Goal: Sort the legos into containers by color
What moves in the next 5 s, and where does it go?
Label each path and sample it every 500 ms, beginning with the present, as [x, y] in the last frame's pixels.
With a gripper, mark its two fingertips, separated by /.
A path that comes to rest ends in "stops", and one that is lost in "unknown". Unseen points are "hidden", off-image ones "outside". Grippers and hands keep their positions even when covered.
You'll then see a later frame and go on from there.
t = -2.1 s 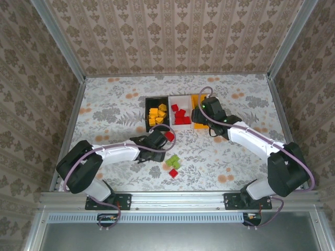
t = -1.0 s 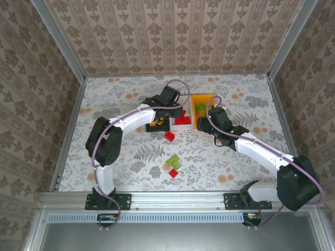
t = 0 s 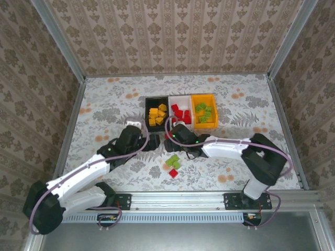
chunky red lego brick: [170, 136] hidden hidden hidden [178, 114] [178, 114] [178, 114] [178, 114] hidden hidden [178, 114]
robot's left gripper: [139, 137]/[157, 137] [131, 146]/[148, 144] [131, 146]/[148, 144] [132, 147]/[149, 145] [136, 146]/[153, 145] [166, 155]/[179, 161] [172, 160]/[181, 167] [174, 163]/[179, 167] [178, 148]/[183, 152] [195, 108]/[200, 110] [195, 103]/[209, 107]
robot's right gripper: [168, 143]/[182, 139] [163, 138]/[174, 135] [168, 137]/[173, 135] [175, 107]/[181, 107] [173, 106]/[187, 106] [189, 129]/[203, 128] [195, 130]/[210, 130] [199, 128]/[214, 130] [206, 127]/[221, 130] [209, 130]/[224, 134] [208, 131]/[223, 134]

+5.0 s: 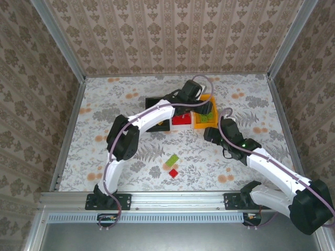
long green lego brick: [172, 160] [172, 160] hidden hidden hidden hidden hidden hidden hidden [205, 112] [205, 112]
robot's left gripper: [196, 103]/[209, 107] [157, 117]/[175, 121] [127, 142]/[145, 141] [124, 143]/[142, 141] [124, 143]/[142, 141] [125, 144]/[143, 142] [137, 149]/[155, 150] [154, 157]/[170, 165] [168, 167]/[178, 175] [170, 171]/[174, 174] [174, 124]/[179, 126]
robot's right gripper: [208, 131]/[223, 134] [181, 148]/[195, 145] [165, 162]/[179, 152] [167, 163]/[178, 154] [168, 162]/[177, 154] [176, 144]/[187, 139] [193, 108]/[206, 109] [192, 106]/[209, 108] [199, 116]/[216, 118] [199, 116]/[217, 119] [202, 120]/[219, 124]

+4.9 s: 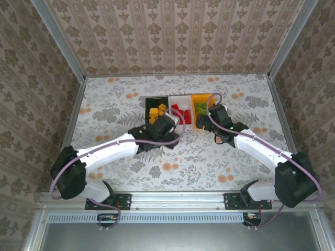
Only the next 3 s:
robot's left gripper: [172, 136]/[176, 138] [181, 107]/[187, 108] [172, 102]/[189, 104] [115, 104]/[135, 103] [94, 123]/[112, 121] [98, 122]/[116, 120] [97, 120]/[116, 118]
robot's right gripper: [201, 120]/[218, 123] [205, 118]/[222, 123] [207, 118]/[225, 122] [215, 116]/[233, 124] [219, 115]/[237, 123] [224, 109]/[244, 116] [230, 118]/[249, 120]

